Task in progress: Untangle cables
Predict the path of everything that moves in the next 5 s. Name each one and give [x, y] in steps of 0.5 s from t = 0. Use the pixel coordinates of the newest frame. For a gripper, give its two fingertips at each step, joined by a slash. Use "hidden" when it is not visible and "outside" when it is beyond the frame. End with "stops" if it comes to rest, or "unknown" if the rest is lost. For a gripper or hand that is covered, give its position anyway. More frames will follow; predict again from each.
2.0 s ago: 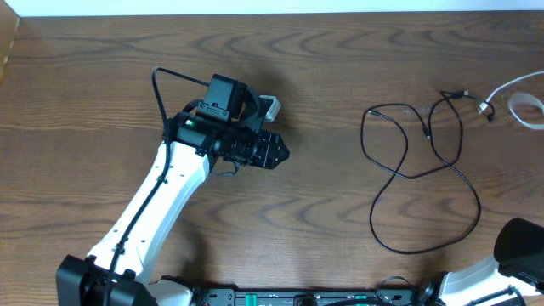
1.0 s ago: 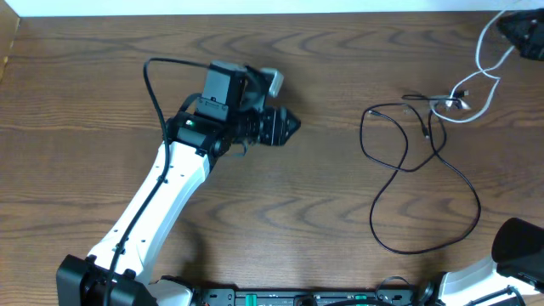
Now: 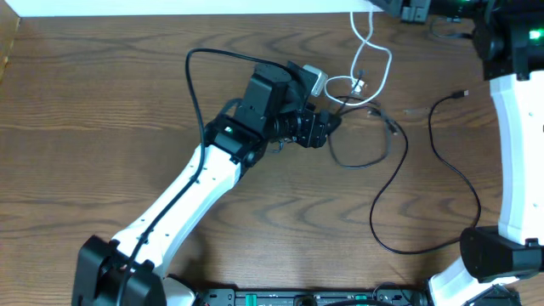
white cable: [362, 68] [348, 68] [385, 77] [486, 86] [512, 103] [522, 136] [518, 121] stops
thin looped black cable: [361, 129] [344, 134] [328, 150] [315, 167] [309, 167] [309, 167] [309, 167] [309, 167] [307, 168] stops
robot's left gripper: [316, 109]/[340, 121] [334, 120]/[335, 121] [316, 149]/[317, 149] [291, 148]/[292, 148] [291, 148]/[292, 148] [291, 148]/[292, 148] [291, 148]/[292, 148] [291, 148]/[292, 148] [290, 148]/[292, 149] [285, 137]/[292, 139] [280, 143]/[292, 146]
robot's right gripper: outside outside [431, 9]/[431, 9] outside outside outside outside [484, 90]/[522, 109] [443, 140]/[474, 151] [431, 169]/[465, 183] [450, 190]/[482, 215]

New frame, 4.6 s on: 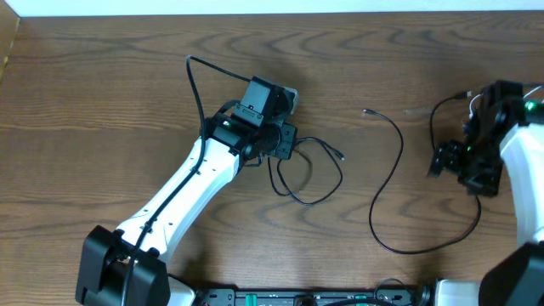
white cable: [518, 119] [518, 119] [518, 119] [518, 119] [518, 119] [518, 119] [518, 119] [520, 122] [523, 128] [524, 132] hidden
long black cable: [423, 178] [423, 178] [422, 178] [422, 178] [416, 174] [405, 161] [438, 130] [473, 126] [482, 152] [478, 159] [478, 159]
robot's right gripper: [432, 175]/[467, 192] [456, 191]/[486, 219] [459, 208]/[483, 233] [464, 215]/[473, 225] [455, 215]/[458, 219] [438, 202]/[438, 202] [510, 110]/[510, 110] outside outside [484, 103]/[509, 118] [454, 140]/[479, 151]

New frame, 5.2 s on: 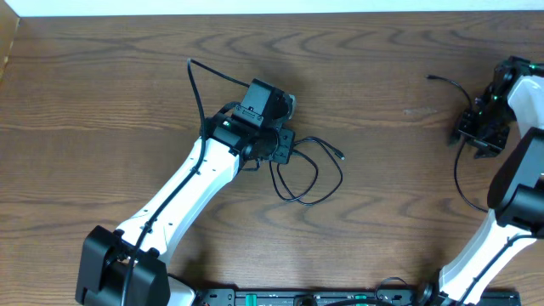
long black cable: [478, 159] [478, 159] [478, 160] [506, 155] [531, 150] [517, 154] [509, 156] stops
robot's left gripper: [279, 144]/[292, 147] [279, 144]/[292, 147] [279, 144]/[292, 147] [279, 144]/[291, 147] [278, 145]/[291, 149] [278, 146]/[290, 150] [269, 149]/[283, 153] [209, 148]/[224, 144] [184, 163]/[200, 155] stops
robot's right gripper: [451, 145]/[473, 155] [452, 143]/[474, 154] [460, 154]/[460, 154] [477, 132]/[477, 132] outside [542, 109]/outside [442, 97]/[478, 109] [348, 116]/[382, 111] [292, 163]/[319, 148] [295, 186]/[320, 175] [314, 178]/[314, 178]

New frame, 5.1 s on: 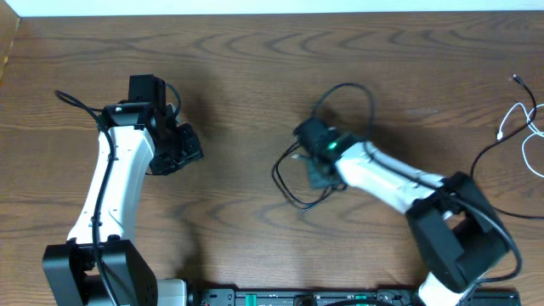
thin looped black cable: [306, 173] [379, 149] [453, 134] [476, 128] [469, 129] [468, 129] [468, 129] [468, 129] [468, 131] [476, 139] [482, 136]
robot's right gripper: [329, 174]/[329, 174] [414, 119]/[414, 119] [538, 92]/[538, 92] outside outside [470, 99]/[503, 112] [430, 120]/[466, 125] [421, 130]/[455, 134] [433, 139]/[442, 140] [440, 142]/[440, 142] [528, 70]/[528, 70]

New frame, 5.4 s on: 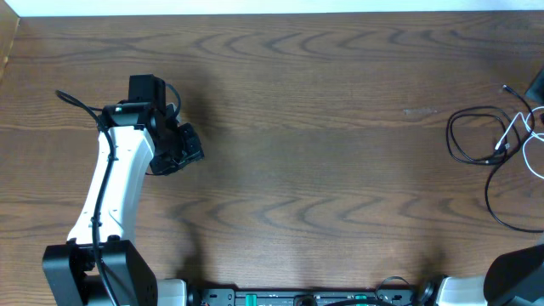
robot's left gripper: [185, 163]/[201, 155] [201, 142]/[224, 136] [203, 164]/[237, 166] [189, 188]/[225, 187] [174, 187]/[219, 183] [168, 192]/[214, 188] stops
robot's right gripper: outside [467, 87]/[503, 96] [403, 116]/[446, 115] [398, 157]/[440, 162] [411, 160]/[457, 163] [412, 166]/[460, 168] [412, 166]/[460, 169] [413, 167]/[460, 170] [432, 147]/[487, 146] [423, 148]/[478, 141] [418, 161]/[472, 154]

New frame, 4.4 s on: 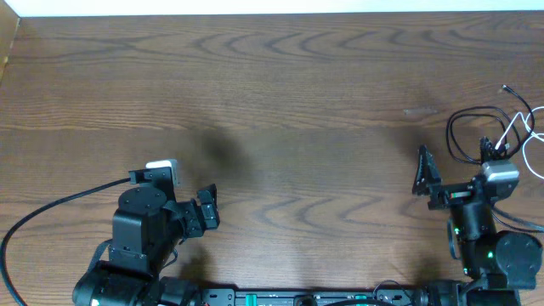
robot's right gripper: [423, 146]/[478, 140] [419, 159]/[474, 151] [406, 166]/[460, 157] [393, 177]/[441, 166] [402, 173]/[451, 166] stops

